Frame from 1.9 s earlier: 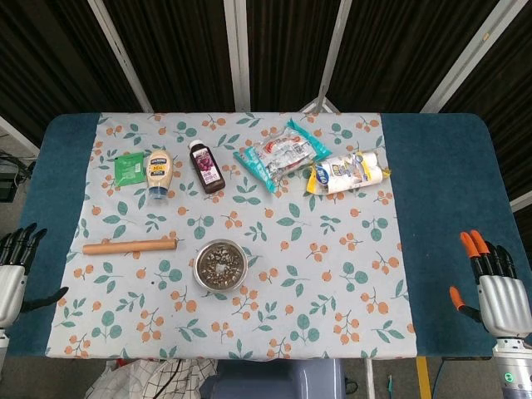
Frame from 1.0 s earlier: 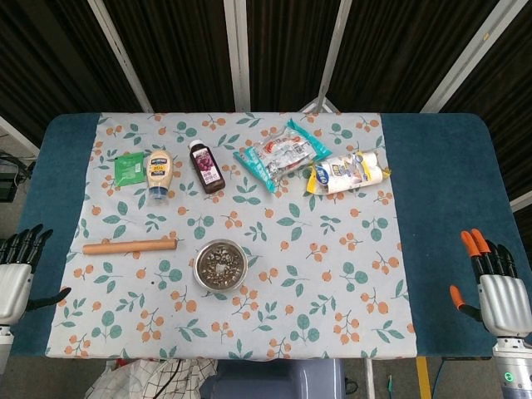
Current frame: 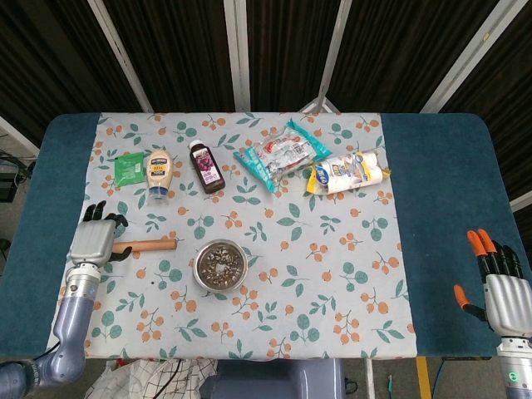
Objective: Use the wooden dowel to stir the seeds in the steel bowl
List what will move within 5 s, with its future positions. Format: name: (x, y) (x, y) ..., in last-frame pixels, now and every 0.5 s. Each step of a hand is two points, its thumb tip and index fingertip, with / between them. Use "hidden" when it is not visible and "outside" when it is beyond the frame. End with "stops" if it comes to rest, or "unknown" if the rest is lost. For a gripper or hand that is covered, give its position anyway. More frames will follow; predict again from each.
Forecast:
wooden dowel: (130, 247) (130, 247) (130, 247) (130, 247) (131, 248) (132, 254) (137, 249) (147, 236) (152, 220) (184, 222) (220, 233)
left robot hand: (130, 249)/(126, 224) (147, 250)/(143, 231) (160, 251)/(156, 235) (165, 250)/(163, 238) (167, 251)/(165, 239) (170, 251)/(167, 239) (172, 243)/(170, 230) (177, 231)/(174, 218) (179, 215)/(176, 201) (202, 216)/(198, 201) (230, 232)/(227, 215)

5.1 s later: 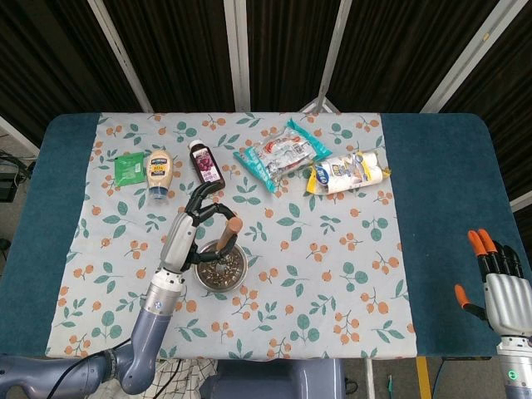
wooden dowel: (228, 236) (229, 244) (223, 248) (223, 250) (227, 252) (225, 252) (227, 252) (226, 253) (223, 256) stops
left robot hand: (235, 236)/(233, 219) (232, 244)/(231, 227) (224, 246)/(222, 228) (223, 248)/(223, 231) (227, 251)/(227, 234) (225, 251)/(226, 235) (227, 252)/(227, 236) (226, 253)/(227, 237) (223, 254)/(223, 238) stops

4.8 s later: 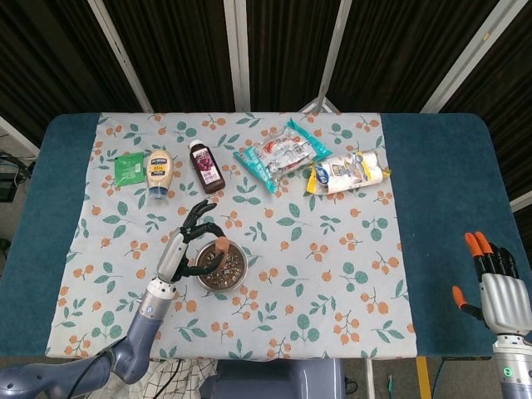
wooden dowel: (221, 254) (219, 254) (221, 251) (209, 242) (165, 225) (112, 224) (106, 237) (126, 250) (140, 254) (145, 253) (145, 253)
left robot hand: (223, 254)/(223, 237) (220, 255)/(221, 239) (221, 251)/(222, 235) (211, 244)/(212, 228) (175, 228)/(175, 211) (133, 223)/(132, 208) (134, 235)/(133, 221) (156, 251)/(157, 237) (170, 259)/(171, 245) (158, 260)/(159, 234) (122, 268)/(116, 211)

